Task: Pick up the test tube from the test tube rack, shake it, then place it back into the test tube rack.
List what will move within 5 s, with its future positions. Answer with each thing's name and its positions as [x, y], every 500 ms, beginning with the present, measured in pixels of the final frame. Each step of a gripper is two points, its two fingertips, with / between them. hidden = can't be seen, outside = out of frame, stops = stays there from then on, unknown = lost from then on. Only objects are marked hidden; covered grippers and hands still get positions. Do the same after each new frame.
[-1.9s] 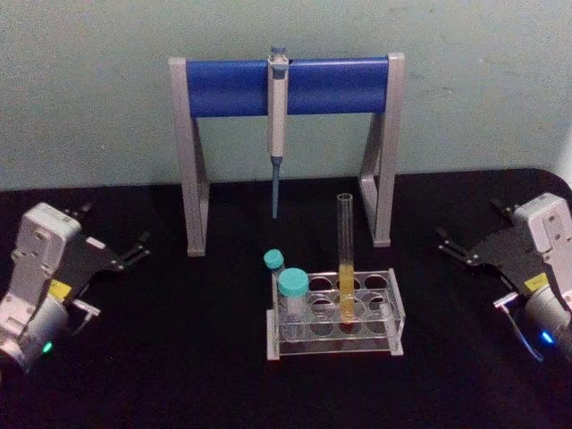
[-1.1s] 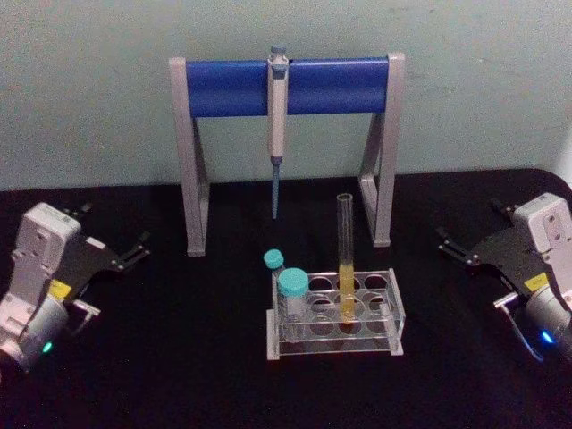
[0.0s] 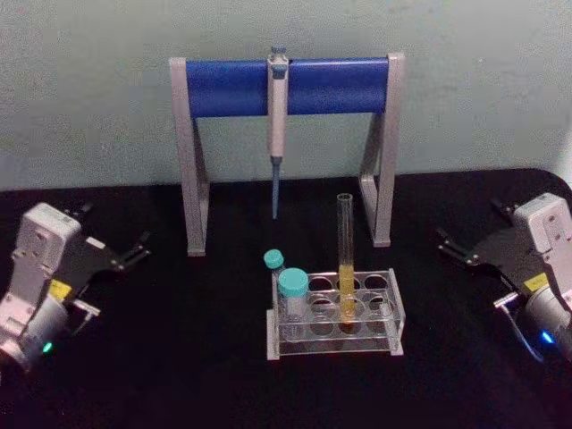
robot's right gripper: [444, 229]/[495, 201] [443, 229]/[494, 201] [435, 235]/[486, 209] [406, 252]/[455, 225] [364, 270]/[407, 238] [337, 255]/[376, 223] [321, 255]/[359, 223] [318, 255]/[356, 224] [321, 251]/[353, 225] [331, 244]/[345, 232] [334, 242]/[344, 235]

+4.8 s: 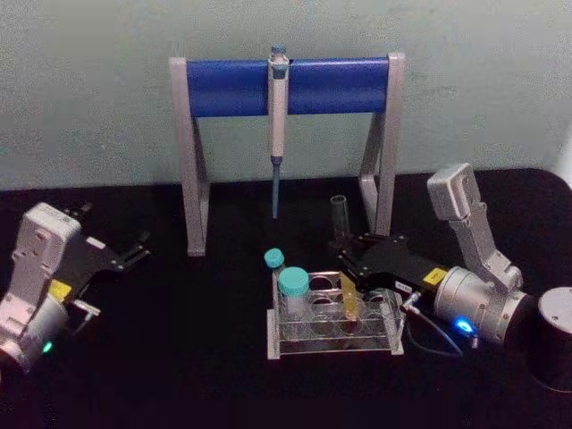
glass test tube with yellow liquid: [345, 260] [348, 256] [351, 252] [359, 227] [367, 196] [375, 188] [380, 215] [371, 207] [359, 189] [384, 198] [357, 238]
robot's right gripper: [334, 242]/[344, 235] [335, 242]/[344, 234] [340, 236]/[350, 228] [345, 224]/[355, 215] [358, 182]/[369, 174] [363, 175]/[375, 166] [379, 195]/[390, 187] [337, 207]/[347, 197] [351, 175]/[362, 167] [374, 183]/[385, 175] [349, 221]/[359, 212]

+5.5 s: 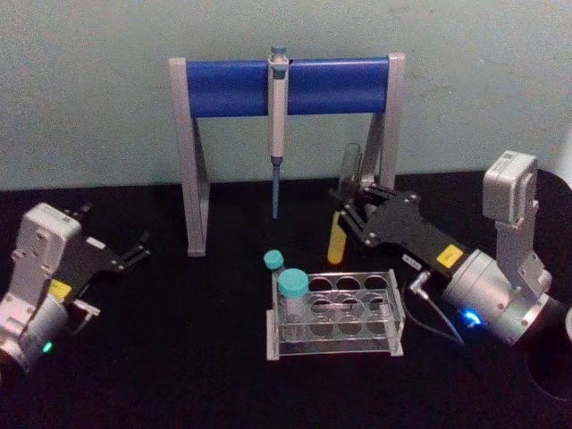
glass test tube with yellow liquid: [344, 204] [365, 194] [379, 198] [372, 224] [360, 223] [359, 198] [368, 197] [367, 199] [364, 209] [359, 225] [357, 231]
robot's right gripper: [335, 190]/[346, 181] [356, 180]/[367, 172] [368, 179]/[379, 171] [374, 213]/[385, 204] [333, 216]/[343, 206] [351, 183]/[362, 175] [362, 182]/[373, 174] [360, 184]/[371, 176] [358, 188]/[369, 180] [352, 206]/[363, 198] [350, 212]/[361, 204]

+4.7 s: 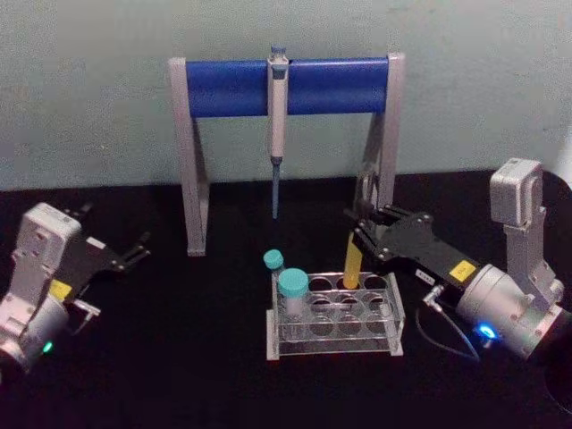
glass test tube with yellow liquid: [358, 230] [357, 231] [354, 238] [353, 248] [354, 257] [353, 264] [351, 267] [350, 266] [346, 263] stops
robot's right gripper: [351, 210]/[361, 202] [349, 213]/[360, 205] [346, 221]/[356, 213] [345, 233]/[355, 225] [346, 240]/[357, 233] [345, 248]/[355, 240] [343, 252]/[353, 244] [343, 252]/[353, 244] [335, 257]/[359, 239] [327, 263]/[369, 233] [350, 277]/[392, 243]

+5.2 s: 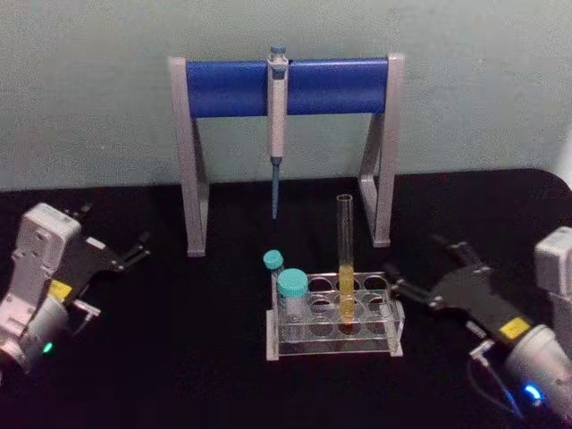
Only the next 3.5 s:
robot's right gripper: [388, 267]/[436, 237] [434, 265]/[489, 247] [420, 296]/[471, 279] [413, 300]/[462, 282] stops

